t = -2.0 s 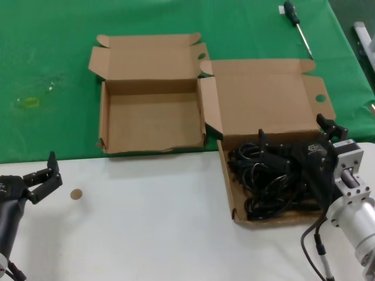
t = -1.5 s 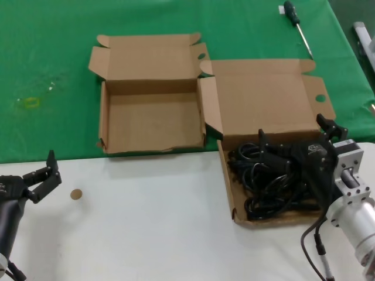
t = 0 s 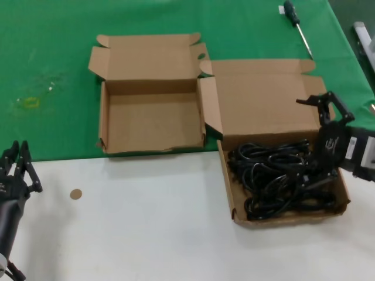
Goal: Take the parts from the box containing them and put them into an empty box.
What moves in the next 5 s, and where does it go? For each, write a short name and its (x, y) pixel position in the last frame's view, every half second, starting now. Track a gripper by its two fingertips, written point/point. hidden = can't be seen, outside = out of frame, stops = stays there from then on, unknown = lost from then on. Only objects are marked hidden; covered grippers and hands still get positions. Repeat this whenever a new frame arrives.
black coiled power cord: (281, 177) (281, 177) (281, 177) (281, 177) (281, 177) (282, 174) (283, 165) (271, 139) (237, 111) (196, 105) (154, 100)
robot's right gripper: (283, 164)/(300, 103) (293, 178)/(290, 118) (298, 194)/(287, 137) (294, 191)/(283, 143) (293, 189)/(285, 155) (293, 182)/(288, 165) (295, 172)/(294, 167) (287, 141)/(287, 137) (221, 109)/(221, 104) (162, 102)/(161, 97) (146, 103)/(146, 99)

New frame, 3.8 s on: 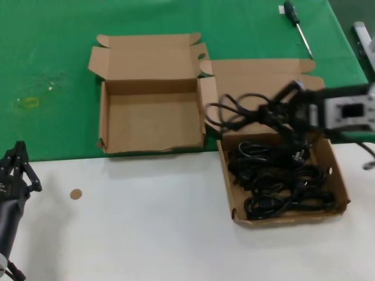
black coiled power cord: (254, 114) (212, 108) (171, 102) (148, 97) (147, 107) (142, 122) stops
robot's left gripper: (20, 145)/(25, 145) (20, 145)/(25, 145) (20, 145)/(25, 145) (20, 145)/(25, 145) (20, 145)/(25, 145) (20, 145)/(25, 145) (20, 145)/(25, 145) (17, 146)/(28, 145) (5, 149)/(39, 147) outside/(47, 149) outside/(52, 152)
robot's right gripper: (254, 118)/(253, 113) (180, 104)/(179, 99) (147, 103)/(147, 98) (151, 101)/(151, 96) (152, 102)/(151, 96) (153, 106)/(152, 89) (159, 110)/(157, 72) (158, 119)/(166, 68) (166, 123)/(191, 71) (186, 123)/(225, 81) (218, 126)/(267, 96)

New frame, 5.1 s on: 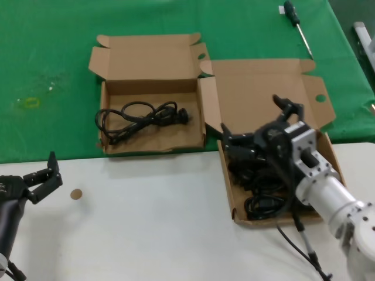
robot's right gripper: (225, 126)/(275, 99) (261, 133)/(317, 118) stops

